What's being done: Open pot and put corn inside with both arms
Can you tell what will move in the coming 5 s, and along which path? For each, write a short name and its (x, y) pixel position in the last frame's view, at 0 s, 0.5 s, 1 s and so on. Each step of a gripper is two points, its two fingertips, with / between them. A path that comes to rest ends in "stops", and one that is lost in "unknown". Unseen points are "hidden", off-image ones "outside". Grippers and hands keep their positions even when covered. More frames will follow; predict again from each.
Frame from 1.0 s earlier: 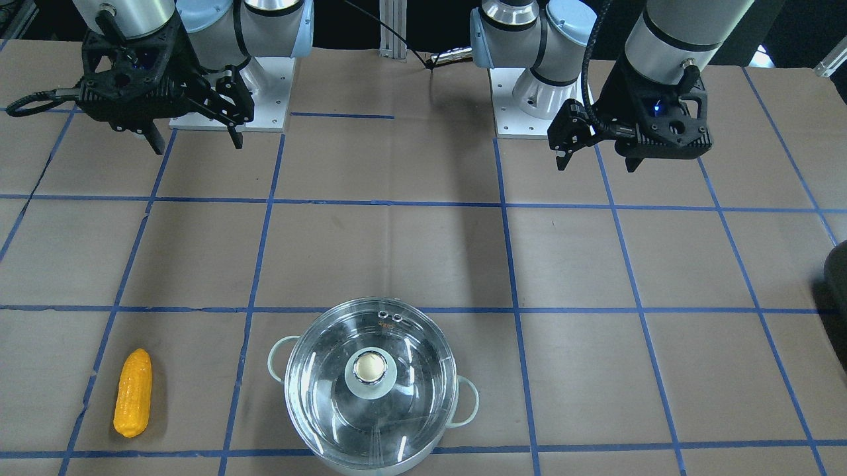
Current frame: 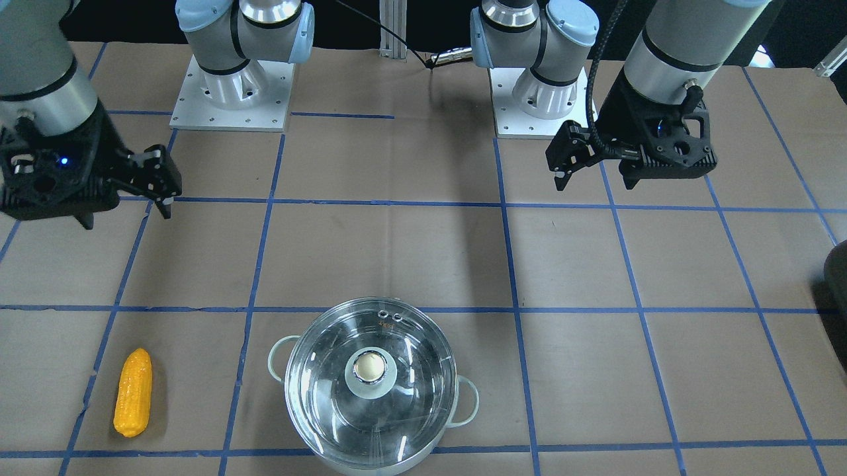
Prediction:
yellow corn cob: (132, 393) (132, 393) (133, 393) (135, 387) (133, 348) (132, 309) (145, 282) (283, 358) (365, 403) (371, 405) (375, 406)
glass pot lid: (371, 381) (371, 381) (371, 381) (374, 379) (389, 372) (405, 364) (434, 357) (577, 354) (647, 355) (618, 360) (600, 362)
robot's left gripper: (621, 188)/(558, 188) (543, 269)/(475, 269) (449, 346)/(380, 350) (414, 368)/(348, 374) (400, 368)/(337, 373) (389, 370)/(347, 373) (457, 336)/(418, 337) (659, 332)/(624, 336) (669, 355)/(641, 359) (630, 355)/(606, 359) (622, 352)/(599, 357)
robot's right gripper: (169, 218)/(96, 227) (150, 346)/(92, 361) (163, 388)/(114, 403) (151, 396)/(128, 403) (134, 353)/(109, 360) (127, 286)/(99, 292) (164, 275)/(137, 281) (308, 337)/(283, 342) (389, 386)/(366, 390) (398, 376)/(352, 383) (339, 299)/(269, 307)

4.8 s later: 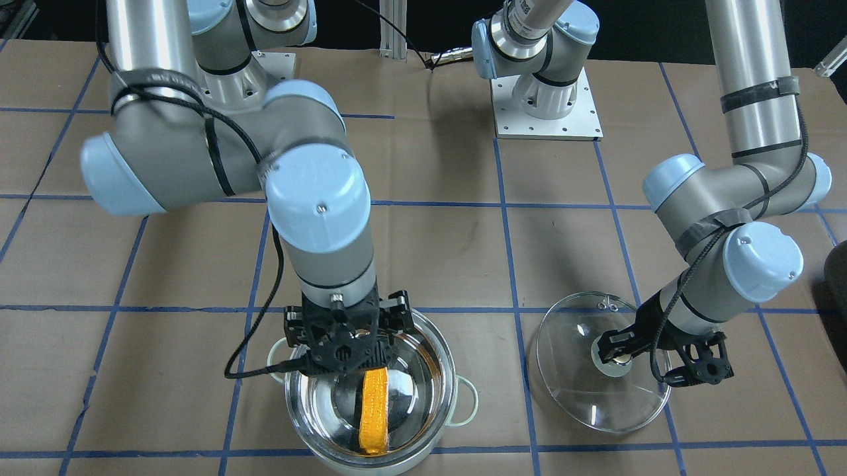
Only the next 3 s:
robot's left gripper: (625, 354)/(602, 358) (619, 350)/(595, 355) (633, 339)/(586, 346) (639, 272)/(581, 276) (638, 211)/(577, 213) (638, 206)/(577, 208) (640, 189)/(578, 191)
robot's right gripper: (387, 341)/(323, 350) (273, 220)/(201, 227) (243, 156)/(175, 159) stops

